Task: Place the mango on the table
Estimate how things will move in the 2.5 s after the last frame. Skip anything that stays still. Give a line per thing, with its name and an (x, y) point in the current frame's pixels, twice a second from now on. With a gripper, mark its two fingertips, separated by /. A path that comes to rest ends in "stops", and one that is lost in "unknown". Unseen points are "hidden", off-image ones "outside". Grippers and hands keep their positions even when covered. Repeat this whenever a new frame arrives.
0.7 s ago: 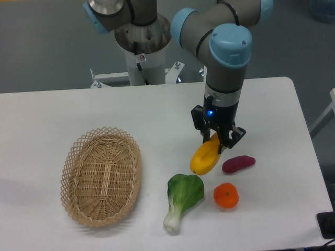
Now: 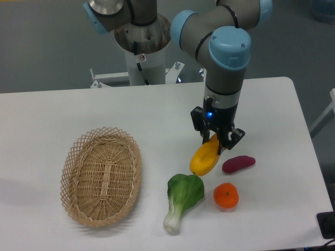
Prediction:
yellow mango: (206, 155) (211, 172) (203, 161) (198, 151) stops
gripper: (217, 150)/(209, 145) (221, 166)/(214, 161) (215, 153)/(210, 147) (207, 146)/(203, 141) (214, 152)/(199, 132) (231, 154)/(213, 134)

